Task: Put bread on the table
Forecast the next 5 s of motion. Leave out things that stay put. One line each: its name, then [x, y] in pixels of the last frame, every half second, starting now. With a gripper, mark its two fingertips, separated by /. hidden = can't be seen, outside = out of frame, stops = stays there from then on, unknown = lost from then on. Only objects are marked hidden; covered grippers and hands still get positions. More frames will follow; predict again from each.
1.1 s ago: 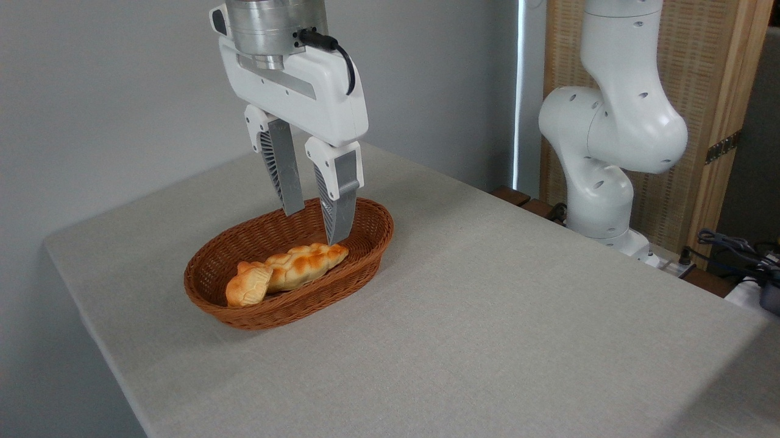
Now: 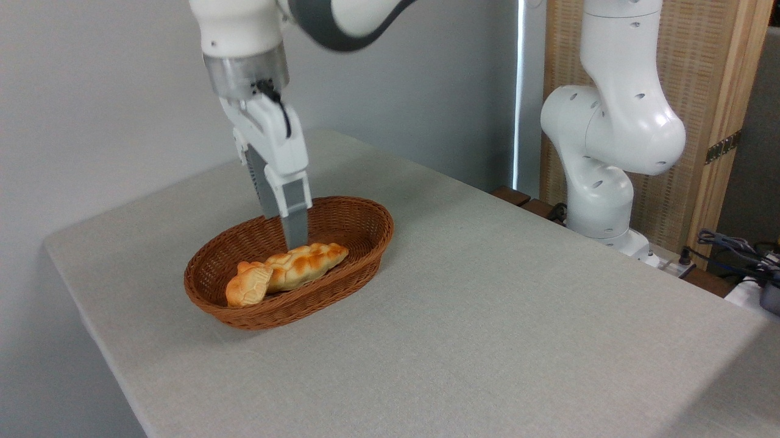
round orange bread roll: [249, 285] [248, 285] [251, 285] [258, 285] [258, 286] [258, 286] [265, 285] [271, 283] [271, 275] [273, 264] [279, 299]
robot gripper: [297, 251]/[272, 218] [258, 269]/[239, 239] [254, 283]/[246, 252] [255, 299]/[254, 266] [256, 303]/[257, 270] [256, 302]/[257, 270] [271, 294]/[267, 269] [283, 286]/[276, 266] [281, 274]/[276, 256] [279, 259]/[274, 243] [289, 292]/[278, 274]

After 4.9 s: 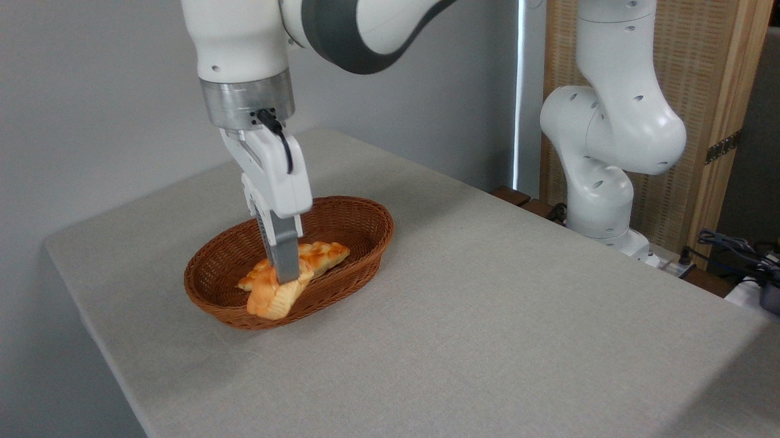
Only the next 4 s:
round orange bread roll: [278, 290] [283, 335] [290, 349] [323, 368] [329, 372] stops
robot gripper: [289, 282]/[278, 265] [291, 330]/[279, 310] [296, 342]/[278, 318] [300, 349]/[273, 312] [300, 271]/[270, 239] [311, 238]/[277, 212] [330, 234]/[297, 207] [338, 240]/[302, 213] [329, 242]/[291, 217]

